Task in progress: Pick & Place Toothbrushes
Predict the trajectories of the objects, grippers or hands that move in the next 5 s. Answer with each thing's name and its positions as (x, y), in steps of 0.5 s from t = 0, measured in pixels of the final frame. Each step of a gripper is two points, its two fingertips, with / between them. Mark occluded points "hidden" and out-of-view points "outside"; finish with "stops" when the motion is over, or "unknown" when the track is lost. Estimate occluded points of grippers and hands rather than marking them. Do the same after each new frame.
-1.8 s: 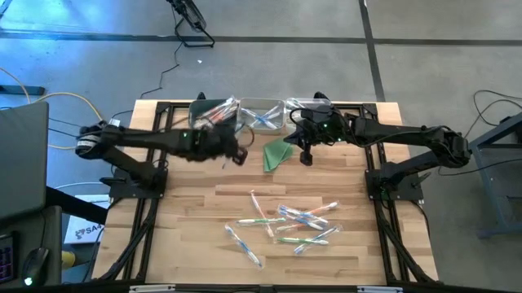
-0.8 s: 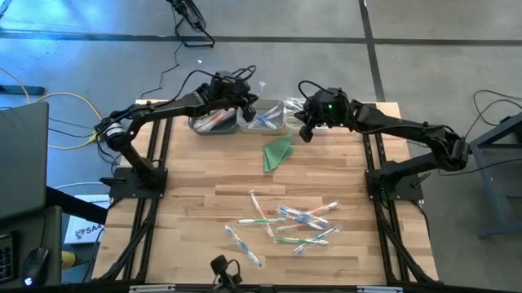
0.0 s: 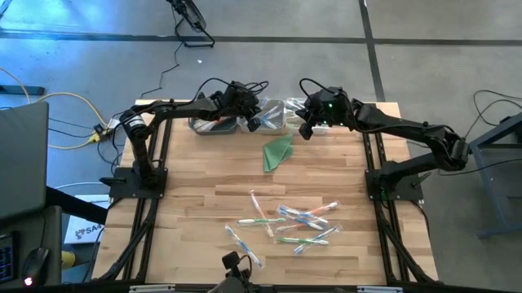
robot's left gripper: (260, 109)/(260, 110) (259, 107)/(262, 111) (264, 93)/(269, 100) (269, 93)/(271, 97) (265, 99)/(265, 99) (265, 108)/(265, 108) (254, 120)/(254, 120) (246, 138)/(246, 138) (249, 163)/(249, 163) (248, 182)/(248, 182) (242, 180)/(242, 180)
robot's right gripper: (296, 113)/(296, 113) (296, 113)/(296, 113) (296, 113)/(296, 113) (297, 116)/(297, 116) (296, 118)/(296, 118) (296, 119)/(296, 119) (296, 120)/(296, 119) (293, 125)/(293, 125) (288, 142)/(288, 141) (286, 150)/(286, 149) (290, 150)/(290, 150)

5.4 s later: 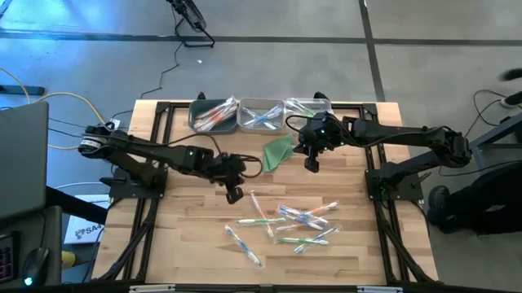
wrapped blue toothbrush: (244, 246) (244, 246) (244, 246) (244, 246) (244, 245) (244, 242) (244, 239) (246, 228) (250, 202) (254, 177) (258, 152)
robot's left gripper: (243, 181)/(243, 181) (238, 218)/(238, 218) (235, 235)/(235, 235) (236, 234)/(235, 237) (236, 233)/(234, 240) (236, 232)/(234, 239) (236, 233)/(234, 239) (233, 238)/(233, 238) (233, 227)/(233, 227) (241, 189)/(241, 189) (248, 145)/(248, 145)
robot's right gripper: (294, 151)/(294, 151) (293, 150)/(293, 150) (293, 150)/(293, 150) (292, 151)/(292, 151) (289, 152)/(289, 151) (288, 151)/(288, 151) (288, 151)/(288, 151) (288, 151)/(288, 150) (296, 149)/(296, 148) (318, 142)/(318, 142) (326, 137)/(326, 137)

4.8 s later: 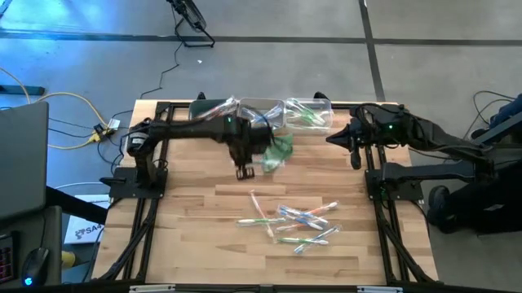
wrapped blue toothbrush: (257, 162) (259, 136) (260, 110) (261, 103) (260, 107) (262, 111) stops
robot's left gripper: (244, 165)/(244, 165) (248, 114)/(248, 114) (252, 94)/(252, 94) (255, 109)/(255, 109) (251, 114)/(251, 114) (251, 115)/(252, 116) (253, 112)/(257, 115) (256, 107)/(260, 110) (255, 108)/(260, 110) (254, 109)/(259, 112) (252, 112)/(257, 116)
robot's right gripper: (325, 140)/(325, 140) (327, 130)/(327, 129) (330, 122)/(330, 122) (332, 117)/(332, 117) (328, 117)/(328, 117) (324, 119)/(324, 119) stops

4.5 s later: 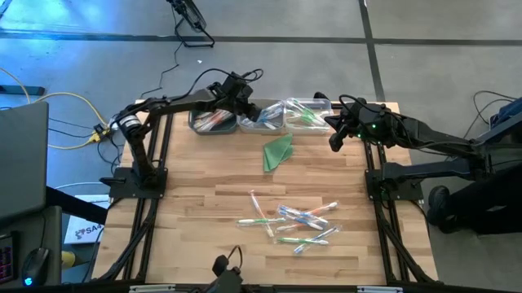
robot's left gripper: (254, 109)/(259, 112) (252, 112)/(257, 116) (237, 122)/(241, 126) (211, 125)/(214, 130) (194, 124)/(197, 130) stops
robot's right gripper: (324, 119)/(324, 119) (324, 119)/(324, 119) (323, 120)/(323, 120) (321, 124)/(321, 124) (319, 126)/(319, 126) (302, 140)/(302, 140) (298, 179)/(298, 179) (310, 200)/(310, 200) (326, 210)/(328, 208) (326, 208)/(327, 206) (323, 208)/(325, 201)

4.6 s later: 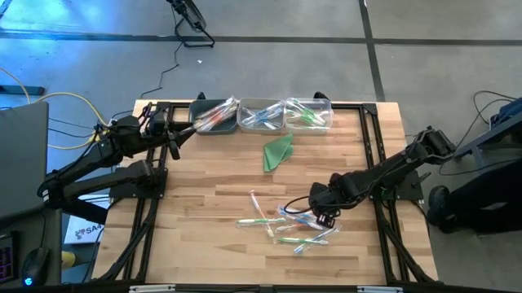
wrapped orange toothbrush: (300, 225) (300, 225) (300, 225) (300, 225) (300, 224) (299, 222) (299, 216) (297, 212) stops
robot's right gripper: (325, 206)/(326, 204) (321, 211)/(323, 203) (319, 219)/(321, 212) (321, 220)/(324, 214) (320, 221)/(323, 215) (320, 224)/(322, 220) (323, 227)/(324, 225) (316, 221)/(317, 218) (309, 216)/(313, 211) (295, 204)/(297, 201) (295, 206)/(295, 206)

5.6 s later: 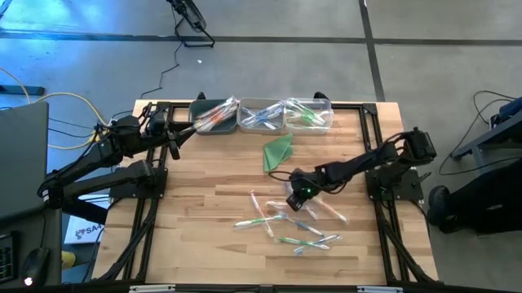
wrapped blue toothbrush: (301, 201) (299, 197) (299, 197) (299, 197) (300, 198) (304, 193) (304, 186) (300, 164) (288, 141) (284, 116) (284, 103)
robot's right gripper: (293, 199)/(293, 199) (289, 189)/(289, 189) (297, 183)/(297, 183) (294, 189)/(297, 185) (294, 192)/(299, 187) (295, 191)/(298, 189) (293, 187)/(293, 186) (290, 162)/(291, 162) (285, 141)/(285, 141) (281, 117)/(282, 117) (282, 103)/(283, 102)

